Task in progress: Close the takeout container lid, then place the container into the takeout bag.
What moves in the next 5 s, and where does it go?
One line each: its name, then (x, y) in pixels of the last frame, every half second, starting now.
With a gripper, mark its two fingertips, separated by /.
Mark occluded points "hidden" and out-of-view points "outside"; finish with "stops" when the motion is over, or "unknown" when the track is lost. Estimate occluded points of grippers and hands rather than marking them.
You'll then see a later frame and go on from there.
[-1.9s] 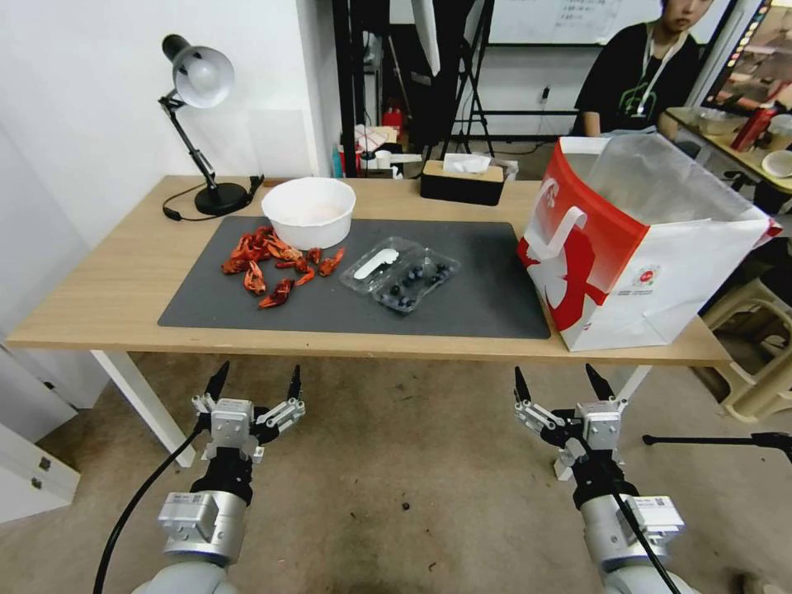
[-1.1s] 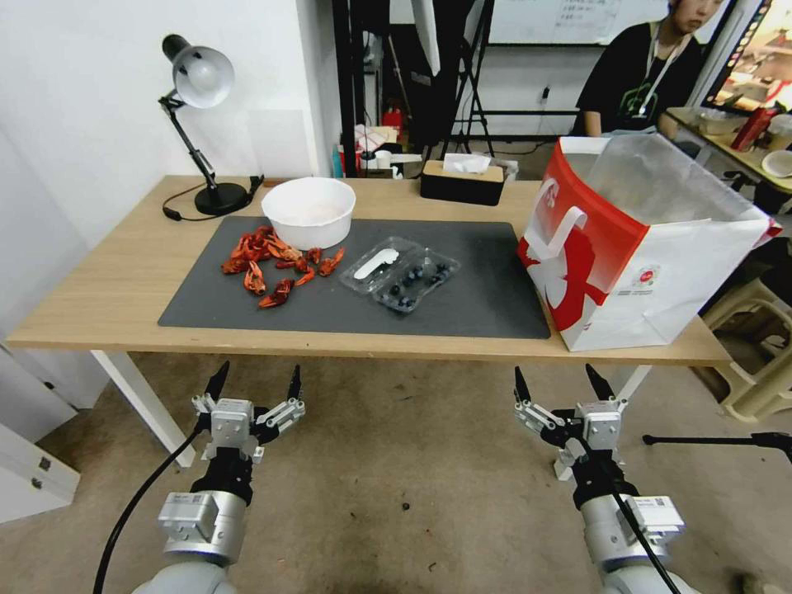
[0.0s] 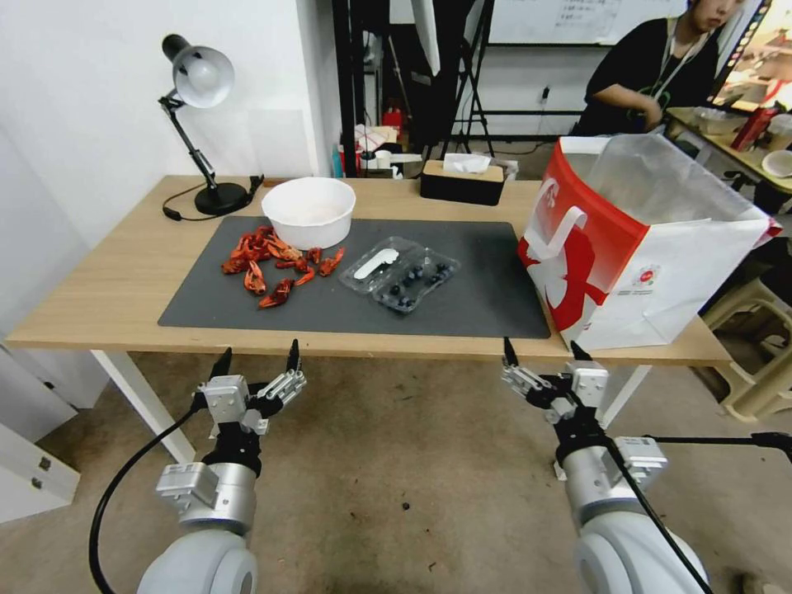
robot's left gripper: (234, 350)/(297, 342) (224, 353)/(288, 344) (215, 356)/(280, 346) stops
robot's right gripper: (570, 342)/(506, 339) (505, 321)/(448, 316) (466, 295)/(415, 285) (459, 308)/(412, 296) (459, 310)/(411, 298) (472, 316)/(424, 304) (487, 315)/(439, 302) (504, 309)/(456, 295) (499, 280)/(451, 265) (546, 286)/(479, 289) (566, 354)/(492, 352)

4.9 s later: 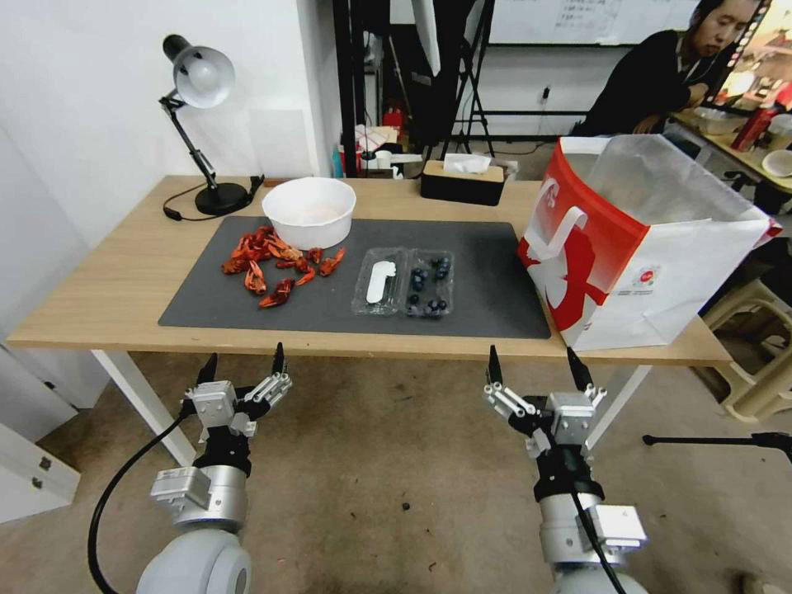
clear plastic blueberry container: (402, 282) (402, 282) (402, 282) (402, 282) (402, 282) (402, 282) (403, 281) (405, 276) (415, 273) (423, 275) (427, 275)
robot's left gripper: (219, 355)/(281, 345) (228, 352)/(290, 343) (297, 331)/(345, 321) (356, 337)/(381, 303) (384, 319)/(401, 277) (389, 320)/(406, 277) (387, 316)/(403, 273) (377, 296)/(399, 260) (379, 270)/(413, 248) (401, 274)/(429, 243) (427, 284)/(445, 245)
robot's right gripper: (567, 348)/(493, 347) (562, 362)/(490, 360) (563, 363)/(493, 360) (551, 364)/(485, 361) (562, 367)/(495, 362) (564, 367)/(497, 362) stops

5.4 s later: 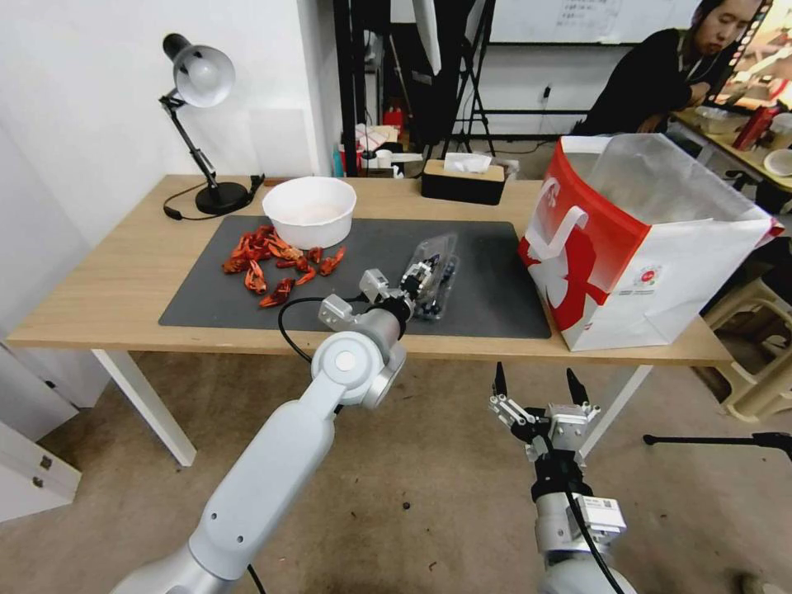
robot's left gripper: (425, 284)/(435, 262) (429, 290)/(429, 290) (430, 295)/(430, 295) (430, 296)/(430, 296) (428, 297)/(428, 297) (427, 298)/(427, 298) (426, 298)/(426, 298) (422, 294)/(423, 294) (390, 275)/(400, 272) (322, 288)/(364, 290) (285, 309)/(339, 317)
robot's right gripper: (567, 370)/(500, 364) (566, 352)/(502, 344) (556, 335)/(500, 321) (512, 311)/(472, 290) (477, 304)/(442, 280) (463, 296)/(432, 273) (445, 291)/(433, 282) (440, 286)/(440, 286) (440, 287)/(440, 287) (440, 287)/(440, 287) (456, 292)/(456, 291)

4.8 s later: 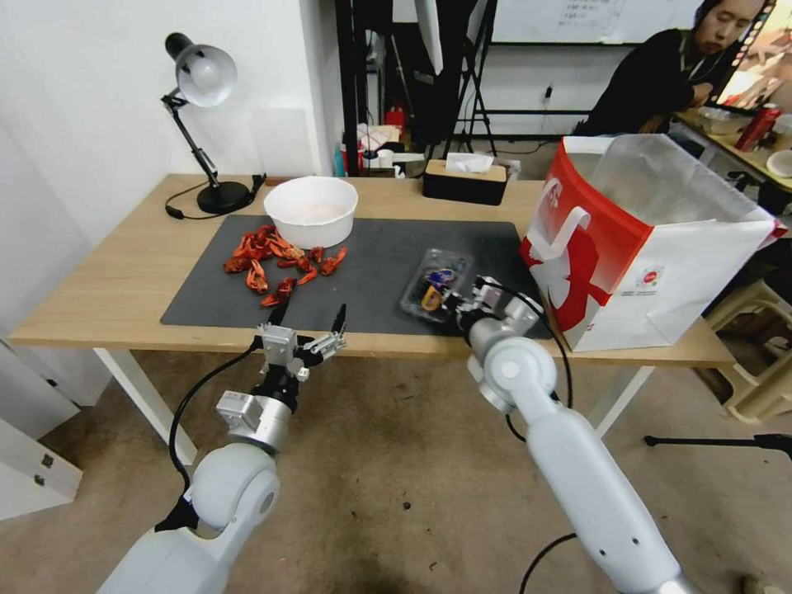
clear plastic blueberry container: (437, 286) (444, 286) (445, 280) (499, 236) (593, 170) (660, 134) (629, 198) hidden hidden hidden hidden
robot's left gripper: (292, 300)/(346, 306) (273, 318)/(327, 325) (258, 337)/(312, 337) (255, 334)/(310, 333) (252, 332)/(307, 331) (256, 330)/(310, 330) (256, 329)/(311, 329) (252, 329)/(308, 329) (252, 331)/(307, 330) (253, 333)/(308, 330) (249, 338)/(304, 335)
robot's right gripper: (442, 288)/(442, 288) (457, 290)/(457, 290) (454, 287)/(454, 287) (461, 240)/(461, 240) (590, 122)/(590, 122) (692, 137)/(691, 137) (684, 179)/(663, 167) (696, 124)/(658, 89) (601, 198)/(533, 204) (607, 300)/(535, 300) (581, 340)/(516, 336)

